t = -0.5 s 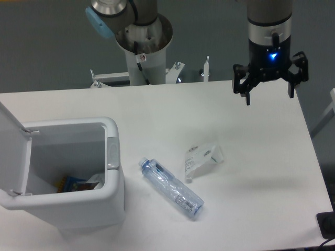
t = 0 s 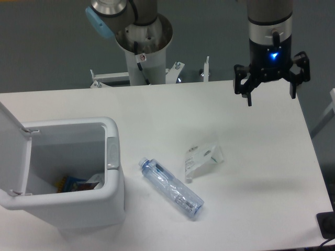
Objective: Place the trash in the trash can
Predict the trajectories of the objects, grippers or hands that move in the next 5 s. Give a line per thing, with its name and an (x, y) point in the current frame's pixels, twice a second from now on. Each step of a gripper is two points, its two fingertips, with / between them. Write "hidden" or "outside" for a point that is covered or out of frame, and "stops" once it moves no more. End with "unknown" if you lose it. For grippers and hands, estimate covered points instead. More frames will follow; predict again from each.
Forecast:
crumpled white plastic wrapper: (202, 160) (202, 160) (202, 160) (202, 160) (202, 160) (202, 160) (202, 160) (217, 160) (196, 155) (113, 151) (71, 158)
gripper: (289, 96)/(249, 103) (290, 113)/(251, 120) (274, 131)/(239, 140) (224, 149)/(196, 140) (222, 159)/(197, 146) (221, 157)/(201, 147) (213, 150)/(213, 150) (227, 141)/(227, 141) (206, 125)/(206, 125) (103, 121)/(103, 121) (90, 121)/(46, 108)

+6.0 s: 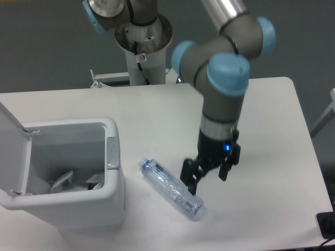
clear plastic water bottle: (172, 188) (172, 188) (172, 188) (173, 186) (178, 179) (183, 182) (194, 186) (178, 179) (148, 175) (116, 173) (95, 172)
gripper: (223, 179)/(195, 192) (209, 195)/(184, 209) (209, 196)/(185, 210) (201, 199)/(181, 210) (200, 200)/(183, 210) (206, 202)/(188, 211) (210, 203)/(196, 209) (220, 191)/(196, 191) (103, 164)/(75, 156) (78, 167)/(27, 148) (150, 163)/(100, 152)

